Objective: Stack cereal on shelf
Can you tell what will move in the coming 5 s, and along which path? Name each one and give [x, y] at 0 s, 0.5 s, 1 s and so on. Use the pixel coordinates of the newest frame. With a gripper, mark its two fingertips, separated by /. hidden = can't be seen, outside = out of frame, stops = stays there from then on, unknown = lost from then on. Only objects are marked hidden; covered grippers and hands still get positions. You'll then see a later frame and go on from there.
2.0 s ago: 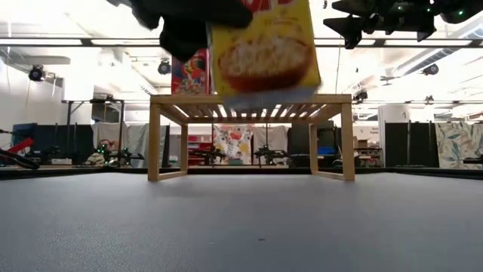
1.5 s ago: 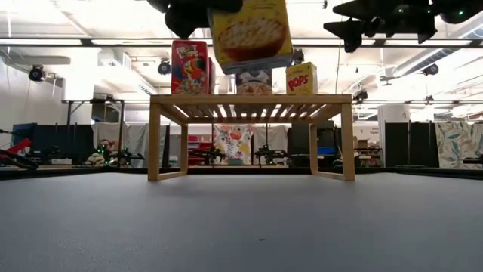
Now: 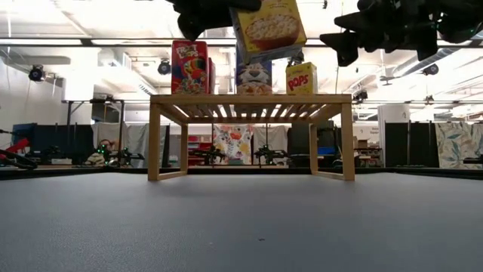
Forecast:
yellow Pops cereal box: [266, 10] [266, 11] [264, 12] [261, 13] [259, 14] [256, 11] [254, 9] [253, 10] [253, 9] [257, 2] [274, 12]
robot's left gripper: [251, 19]/[254, 7] [251, 20]/[254, 8] [252, 22]/[255, 10] [250, 25]/[253, 14] [246, 23]/[249, 12] [248, 11]/outside [248, 13]/[252, 1] [245, 22]/[249, 12] [246, 18]/[250, 8] [252, 4]/outside [268, 20]/[273, 10]
robot's right gripper: [330, 25]/[317, 38] [332, 22]/[318, 36] [320, 22]/[311, 36] [307, 26]/[299, 42] [300, 9]/[284, 33] outside/[275, 29] outside/[258, 24] outside/[261, 24] outside/[261, 24] stops

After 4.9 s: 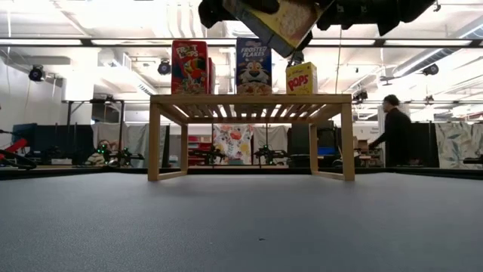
yellow Pops cereal box: [273, 11] [279, 20] [276, 26] [265, 41] [260, 47] [260, 47] [260, 46] [272, 39] [300, 22] [315, 21] [322, 37]
robot's left gripper: [266, 18]/[271, 8] [272, 28]/[277, 20] [267, 35]/[273, 27] [257, 49]/[262, 42] [251, 56]/[256, 49] [251, 56]/[256, 49] [251, 56]/[258, 45] [246, 39]/[253, 25] [231, 30]/[238, 14] [196, 10]/outside [192, 11]/outside
robot's right gripper: outside/[258, 22] [272, 4]/[260, 29] [272, 9]/[259, 35] [256, 26]/[245, 50] [257, 28]/[246, 48] [255, 32]/[248, 45] [255, 34]/[249, 44] [268, 24]/[261, 34] [299, 12]/[293, 23] [313, 6]/[310, 14] [322, 22]/[321, 28]

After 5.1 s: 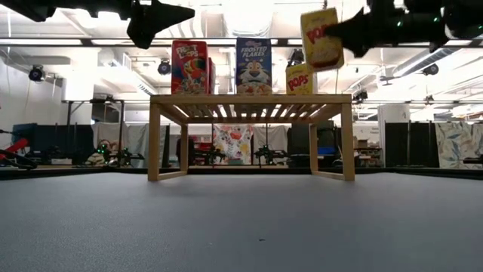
yellow Pops cereal box: [322, 39] [314, 72] [315, 77] [313, 77] [310, 76] [306, 76] [306, 74] [305, 72] [303, 76] stops
robot's right gripper: [321, 30]/[321, 35] [311, 63]/[312, 67] [312, 72]/[314, 74] [313, 65]/[313, 68] [307, 67]/[307, 71] [301, 72]/[302, 76] [303, 64]/[303, 69] [302, 65]/[302, 69] [299, 71]/[300, 75] [300, 83]/[300, 87] [300, 85]/[298, 88]

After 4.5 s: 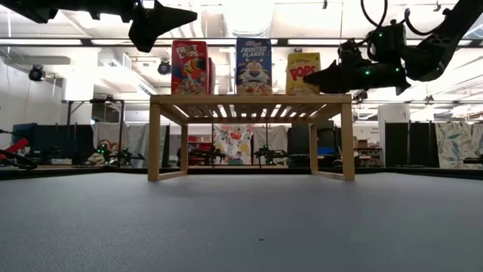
robot's right gripper: [300, 83]/[300, 87] [300, 85]/[298, 88] [302, 85]/[300, 88] [303, 85]/[301, 89] [314, 82]/[313, 86] [339, 52]/[340, 58] outside outside outside outside outside

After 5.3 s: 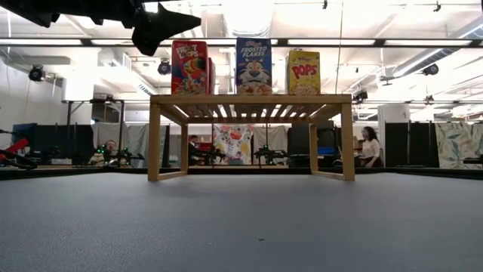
yellow Pops cereal box: hidden hidden hidden hidden [415, 17] [359, 5] [333, 5] [326, 14] [321, 43] [316, 65] [311, 66]
robot's left gripper: [198, 20]/outside [198, 22]/outside [198, 22]/outside [198, 22]/outside [198, 23]/outside [197, 29]/[193, 6] [197, 29]/[193, 6] [196, 31]/[193, 9] [196, 34]/[192, 12] [195, 37]/[192, 15] [195, 38]/[192, 17]
robot's right gripper: outside outside outside outside outside/[420, 2] outside outside outside/[325, 2] [318, 31]/[316, 34] [315, 55]/[312, 57] [310, 56]/[306, 58]

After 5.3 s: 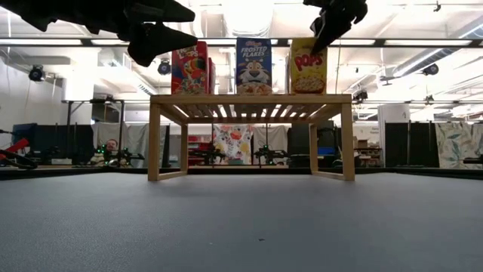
robot's left gripper: [195, 40]/[191, 19] [195, 40]/[191, 19] [195, 40]/[191, 19] [188, 20]/outside [164, 17]/[160, 4] [145, 31]/[145, 30] [137, 54]/[137, 54] [137, 57]/[137, 57] [138, 66]/[138, 66] stops
robot's right gripper: [310, 56]/[305, 59] [323, 44]/[319, 48] [325, 33]/[322, 37] outside [353, 0]/[351, 6] [365, 20]/[363, 25] [361, 57]/[359, 60] [360, 81]/[359, 83] [360, 80]/[359, 82] [363, 109]/[363, 111] [362, 108]/[362, 110]

